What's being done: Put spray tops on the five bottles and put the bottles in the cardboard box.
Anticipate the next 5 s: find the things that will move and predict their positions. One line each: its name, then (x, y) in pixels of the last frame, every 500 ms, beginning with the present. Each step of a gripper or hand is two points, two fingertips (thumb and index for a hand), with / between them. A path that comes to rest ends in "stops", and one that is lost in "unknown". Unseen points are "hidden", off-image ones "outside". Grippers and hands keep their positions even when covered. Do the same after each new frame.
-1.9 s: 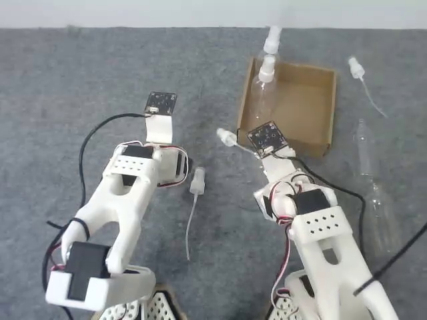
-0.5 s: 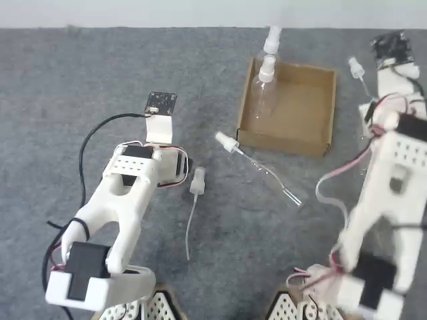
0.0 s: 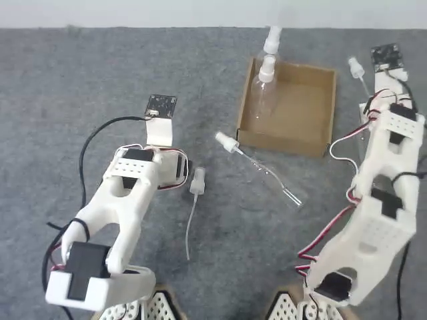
clear plastic bottle: (365, 151) (365, 154) (365, 156) (365, 159) (365, 159) hidden hidden hidden hidden hidden (366, 163)
clear plastic bottle: (382, 221) (383, 225) (383, 229) (384, 232) stops
right gripper: (364, 115)/(390, 112) (365, 119)/(392, 117) (367, 123)/(393, 122) (368, 124)/(394, 123) (366, 115)/(392, 114) (363, 115)/(389, 113) (359, 118)/(385, 116) (350, 114)/(376, 111) (341, 105)/(367, 100) (351, 113)/(377, 110) (376, 118)/(402, 117)

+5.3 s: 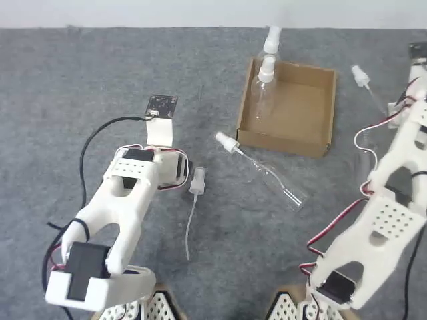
white spray top with tube: (371, 91) (374, 91) (374, 91) (374, 91) (374, 91) (374, 91) (374, 91) (375, 88) (384, 74) (392, 59) (247, 179)
left gripper: (162, 163)/(192, 164) (157, 152)/(187, 154) (147, 146)/(179, 148) (149, 160)/(180, 161) (150, 171)/(181, 172) (151, 182)/(181, 184) (151, 200)/(181, 202) stops
right gripper: (390, 117)/(416, 116) (401, 115)/(426, 114) (393, 134)/(418, 134) (352, 199)/(382, 197) (333, 217)/(363, 214) (327, 218)/(356, 214) (324, 219)/(353, 214) stops
human hand: outside outside outside outside outside outside outside outside outside (410, 77)/(404, 69) (276, 158)/(269, 160)

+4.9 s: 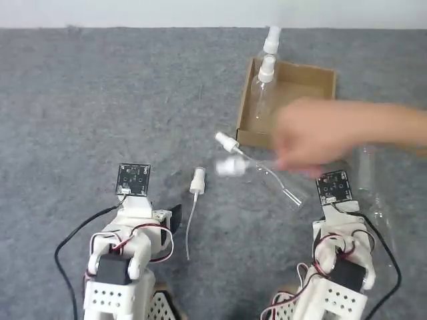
white spray top with tube: (245, 157) (245, 157) (233, 167) (206, 128) (195, 153) (188, 193) (185, 209) stops
white spray top with tube: (252, 165) (228, 232) stops
white spray top with tube: (194, 206) (194, 206) (194, 206) (194, 206) (198, 207) (203, 208) stops
clear plastic bottle: (280, 185) (280, 185) (274, 192) (276, 188) (268, 188) (258, 189) (254, 189) stops
human hand: (284, 161)/(277, 167) (244, 145)/(236, 133) (240, 169)/(232, 177) (210, 130)/(202, 137) outside outside outside outside outside outside outside

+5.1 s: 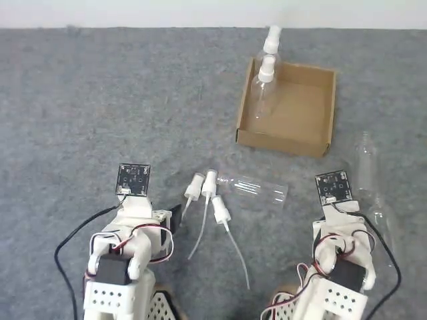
left gripper: (151, 201)/(181, 204) (151, 201)/(181, 204) (151, 201)/(181, 204) (151, 201)/(181, 204) (151, 201)/(181, 204) (151, 201)/(181, 204) (151, 201)/(181, 204) (128, 162)/(162, 170) (157, 155)/(186, 167) (166, 161)/(193, 173) (174, 166)/(199, 178)
right gripper: (322, 219)/(351, 213) (322, 219)/(351, 213) (326, 209)/(355, 203) (331, 196)/(360, 191) (353, 157)/(382, 154) (355, 150)/(382, 147) (347, 162)/(374, 160) (348, 157)/(376, 157) (347, 159)/(375, 159) (345, 158)/(373, 157) (343, 157)/(372, 155)

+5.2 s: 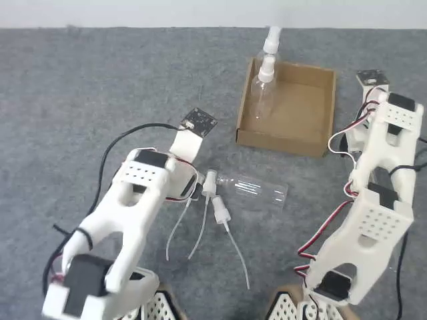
white spray top with tube: (185, 209) (178, 205) (176, 200) hidden hidden hidden (154, 195) (153, 195) (153, 193) (138, 163) (124, 132)
left gripper: (177, 168)/(202, 180) (180, 176)/(199, 185) (175, 171)/(188, 178) (164, 169)/(176, 174) (162, 168)/(175, 174) (161, 168)/(174, 173) (159, 168)/(172, 173) (155, 167)/(168, 171) (154, 165)/(167, 169) (132, 127)/(148, 129) (111, 90)/(128, 89)
right gripper: (342, 156)/(371, 154) (342, 156)/(371, 154) (342, 156)/(371, 154) (343, 155)/(371, 153) (344, 154)/(372, 152) (345, 152)/(373, 150) (346, 150)/(373, 147) (348, 146)/(372, 143) (351, 137)/(374, 135) (307, 141)/(330, 135) (263, 145)/(286, 134)

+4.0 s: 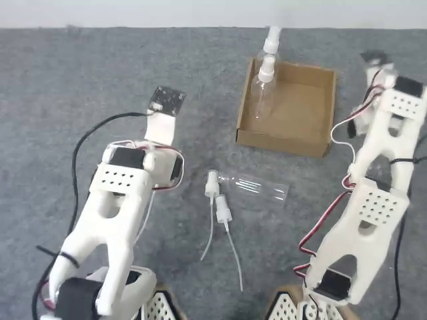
white spray top with tube: (153, 193) (138, 163) (124, 132) (116, 106) (112, 82) (125, 86) (148, 106) (164, 128) (178, 147) stops
clear plastic bottle: hidden hidden hidden hidden (189, 177) (189, 177) (189, 175) (190, 172) (192, 168) stops
left gripper: (154, 165)/(167, 169) (132, 127)/(148, 129) (111, 90)/(128, 89) (94, 61)/(112, 58) (81, 37)/(98, 32) (93, 42)/(110, 38) (122, 66)/(139, 61) (134, 82)/(154, 78) (136, 89)/(163, 86) (125, 84)/(150, 81) (149, 101)/(175, 101)
right gripper: (351, 137)/(374, 135) (307, 141)/(330, 135) (263, 145)/(286, 134) (218, 156)/(241, 139) (173, 173)/(194, 148) (162, 175)/(183, 149) (162, 173)/(183, 148) (165, 170)/(186, 145) (168, 165)/(191, 142) stops

